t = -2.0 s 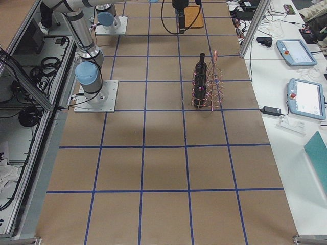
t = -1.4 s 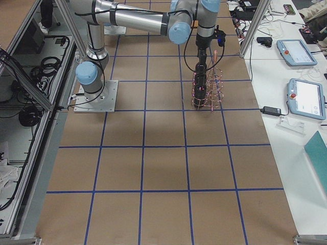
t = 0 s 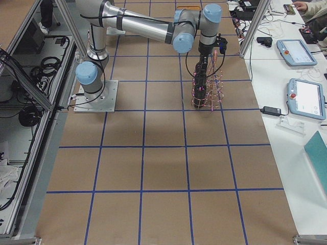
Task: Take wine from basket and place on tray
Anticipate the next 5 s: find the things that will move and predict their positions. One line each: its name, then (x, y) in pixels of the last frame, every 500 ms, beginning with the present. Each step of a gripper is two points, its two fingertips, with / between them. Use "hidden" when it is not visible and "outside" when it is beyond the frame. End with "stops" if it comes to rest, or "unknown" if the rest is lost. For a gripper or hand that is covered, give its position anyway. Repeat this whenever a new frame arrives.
dark wine bottle: (201, 82) (201, 82) (201, 76) (192, 62) (179, 45) (173, 37) stops
robot's left gripper: outside outside outside outside outside outside outside outside outside outside outside/(178, 2)
robot's right gripper: (202, 64)/(202, 71) (201, 67)/(201, 71) (202, 61)/(202, 65) (193, 38)/(193, 42) (177, 22)/(176, 25) (175, 16)/(175, 19) (171, 20)/(171, 23) (171, 22)/(169, 25) (171, 20)/(169, 24) (175, 15)/(174, 24) (178, 28)/(180, 38)

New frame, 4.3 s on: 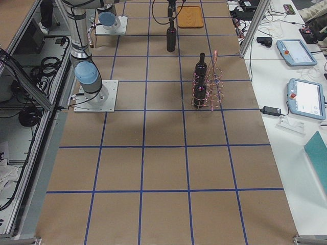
dark wine bottle: (171, 37) (171, 37) (171, 37) (171, 37) hidden hidden hidden hidden (189, 9) stops
robot's left gripper: outside outside (174, 10)/(175, 18) (172, 18)/(172, 24) (173, 19)/(172, 22) (181, 5)/(182, 8) outside outside outside outside outside
robot's right gripper: (173, 13)/(171, 22) (179, 25)/(180, 35) (177, 26)/(179, 36) (180, 23)/(183, 34) (179, 26)/(181, 37) (178, 27)/(179, 38) (177, 29)/(178, 39) (177, 31)/(178, 41) stops

